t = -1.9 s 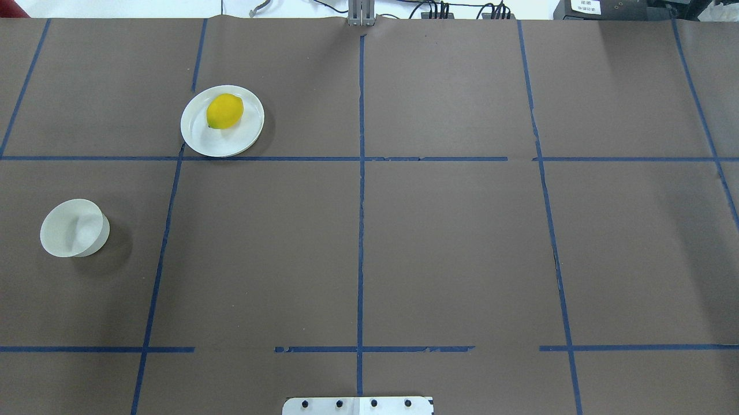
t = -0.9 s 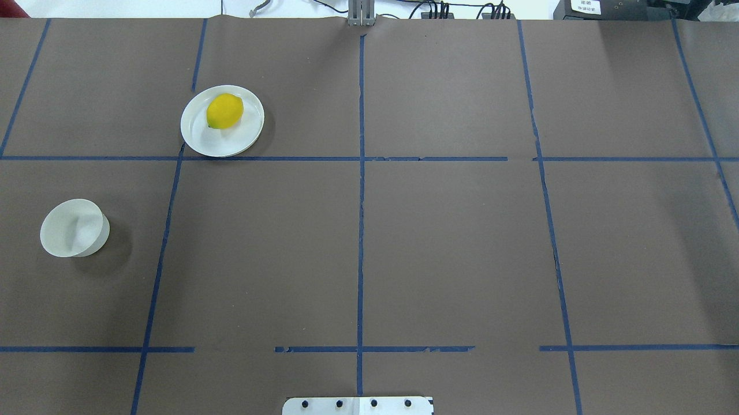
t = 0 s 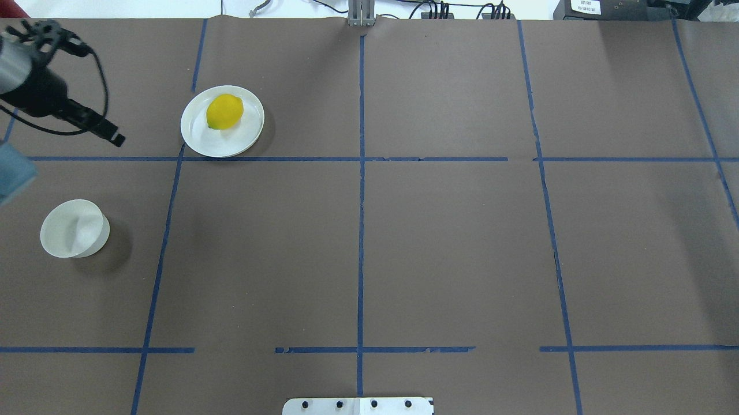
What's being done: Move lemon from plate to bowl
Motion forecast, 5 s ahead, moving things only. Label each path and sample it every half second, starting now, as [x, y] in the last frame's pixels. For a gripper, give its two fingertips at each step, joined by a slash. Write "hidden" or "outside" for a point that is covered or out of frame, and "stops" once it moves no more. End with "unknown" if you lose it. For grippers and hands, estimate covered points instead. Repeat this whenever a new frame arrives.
yellow lemon: [225, 111] [225, 111] [225, 111] [225, 111] [225, 111] [220, 110] [179, 116] [96, 168] [75, 192] [60, 212] [67, 224]
black robot gripper: [120, 143]/[120, 136] [192, 131]/[192, 123] [220, 119]/[222, 111] [232, 115]/[235, 107] [240, 124]/[238, 107] [233, 123]/[233, 106] [194, 129]/[193, 110] [115, 177]/[111, 158] [95, 198]/[90, 181] [81, 217]/[75, 200] [87, 226]/[83, 210]

